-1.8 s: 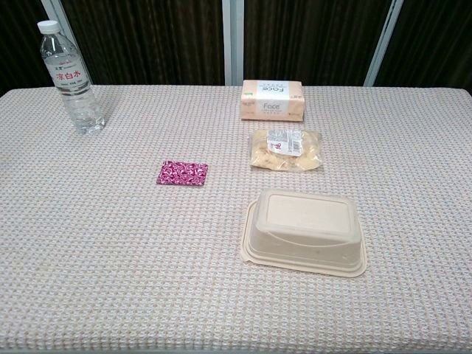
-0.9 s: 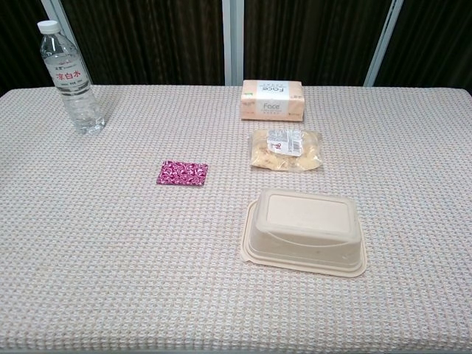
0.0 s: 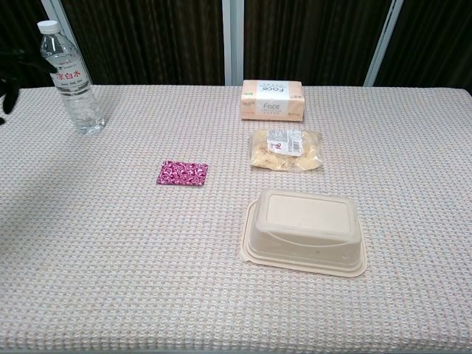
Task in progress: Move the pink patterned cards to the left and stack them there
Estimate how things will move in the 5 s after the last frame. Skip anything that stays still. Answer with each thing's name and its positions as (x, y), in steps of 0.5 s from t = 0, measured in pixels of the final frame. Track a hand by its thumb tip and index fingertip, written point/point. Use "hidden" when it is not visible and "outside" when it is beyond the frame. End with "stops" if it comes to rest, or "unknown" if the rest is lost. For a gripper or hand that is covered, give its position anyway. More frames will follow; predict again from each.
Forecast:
pink patterned card: (182, 173) (182, 173) (182, 173) (181, 175) (151, 176) (110, 178) (105, 178) stops
pink patterned card: (182, 174) (182, 174) (182, 174) (182, 175) (181, 175) (190, 176) (190, 176) (190, 176) (190, 176) (183, 169) (175, 160)
grey and black robot hand: (4, 121)/(57, 72) (101, 147)/(146, 123) (139, 175)/(179, 158) (153, 189)/(192, 173) (128, 190)/(166, 178) (83, 192)/(124, 181) (105, 170)/(139, 158) (148, 174)/(179, 162) (161, 180)/(192, 169) (151, 179)/(182, 170) (143, 174)/(173, 165)

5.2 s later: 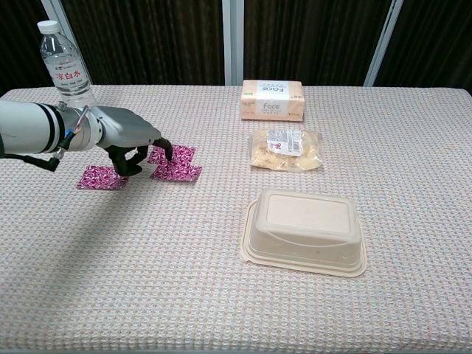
pink patterned card: (176, 171) (176, 173) (176, 173) (176, 174) (175, 177) (174, 176) (172, 171) (130, 160) (102, 169) (100, 174) (103, 175)
grey and black robot hand: (141, 170)/(170, 160) (147, 161)/(175, 149) (162, 183)/(192, 156) (161, 188)/(187, 164) (162, 189)/(186, 167) (161, 188)/(183, 166) (159, 182)/(181, 160) (119, 172)/(136, 148) (91, 182)/(108, 158) (89, 186)/(106, 163) (93, 186)/(110, 164)

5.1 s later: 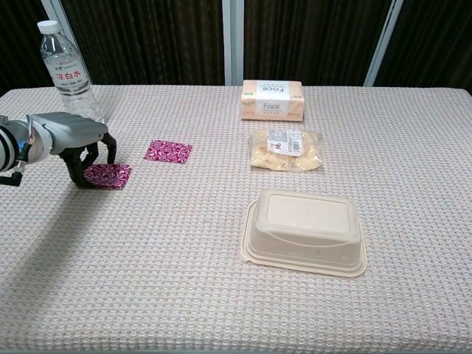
pink patterned card: (168, 151) (168, 151) (168, 151) (168, 151) (168, 151) (168, 151) (168, 152) (156, 147) (122, 151) (90, 172) (103, 176)
grey and black robot hand: (94, 187)/(111, 164) (91, 188)/(111, 164) (94, 187)/(116, 163) (127, 166)/(145, 141) (149, 159)/(165, 135) (163, 162)/(177, 141) (161, 162)/(174, 142) (149, 156)/(161, 136) (114, 162)/(125, 141) (81, 183)/(93, 161) (90, 185)/(102, 163)

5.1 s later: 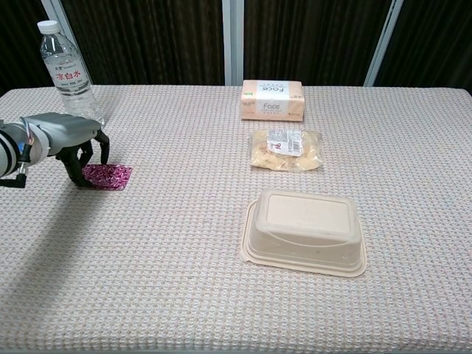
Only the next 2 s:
grey and black robot hand: (91, 185)/(104, 164) (94, 186)/(106, 165) (95, 184)/(109, 158) (84, 167)/(99, 138) outside

